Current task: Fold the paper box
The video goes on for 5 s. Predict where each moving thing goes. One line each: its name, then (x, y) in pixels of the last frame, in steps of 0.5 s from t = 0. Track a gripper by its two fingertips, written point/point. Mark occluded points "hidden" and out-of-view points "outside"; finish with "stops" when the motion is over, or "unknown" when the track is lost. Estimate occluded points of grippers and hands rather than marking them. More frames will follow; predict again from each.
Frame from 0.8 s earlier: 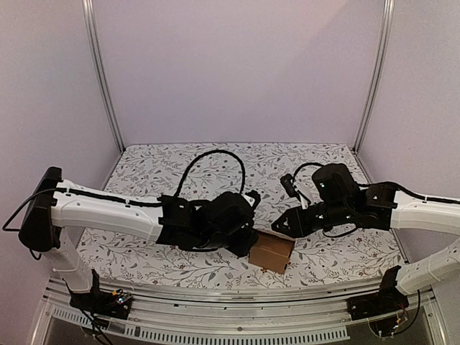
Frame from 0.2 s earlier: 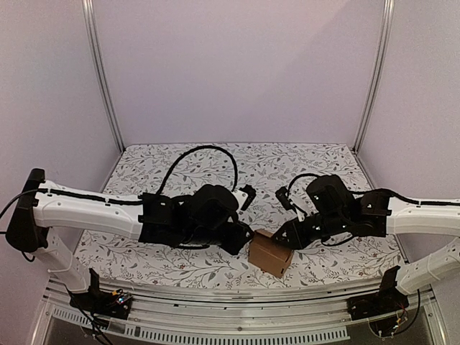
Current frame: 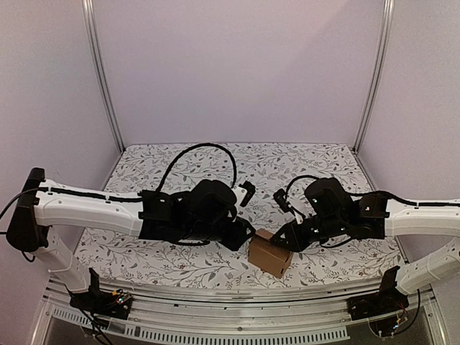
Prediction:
brown cardboard box: (271, 254) (269, 254) (269, 254) (271, 254) (270, 253) (268, 253) (269, 252) (267, 251) (260, 244) (253, 239) (247, 238)
robot's left gripper: (247, 228)/(254, 232) (253, 230)/(259, 233) (259, 237)/(259, 237) (260, 237)/(260, 237) (260, 236)/(260, 236) (257, 224)/(257, 224) (263, 222)/(263, 222) (262, 228)/(262, 228) (253, 233)/(253, 233) (239, 235)/(239, 235) (233, 235)/(233, 235)
robot's right gripper: (271, 241)/(275, 239) (265, 250)/(269, 248) (270, 248)/(271, 247) (283, 247)/(283, 247) (282, 252)/(282, 252) (278, 256)/(279, 256) (274, 271)/(274, 271) (281, 259)/(281, 259) (281, 248)/(281, 248) (262, 245)/(263, 245) (256, 240)/(256, 240)

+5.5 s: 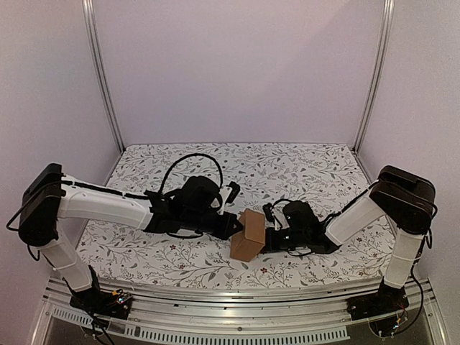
brown cardboard box: (248, 235) (260, 237) (271, 239) (276, 240) (267, 241) (250, 236) (241, 231) stops
robot's left gripper: (242, 228)/(242, 228) (250, 225)/(250, 225) (254, 226)/(254, 226) (246, 225)/(246, 225) (245, 232)/(245, 232) (231, 228)/(231, 228) (221, 223)/(221, 223) (195, 202)/(219, 206) (164, 170)/(194, 175) (134, 169)/(161, 178) (133, 175)/(159, 186)
robot's right gripper: (253, 242)/(253, 242) (271, 237)/(271, 237) (299, 228)/(301, 228) (308, 233)/(308, 233) (285, 235)/(285, 235) (267, 233)/(267, 233) (258, 227)/(258, 227) (267, 209)/(293, 206) (309, 186)/(340, 180) (350, 175)/(381, 173) (349, 177)/(381, 173)

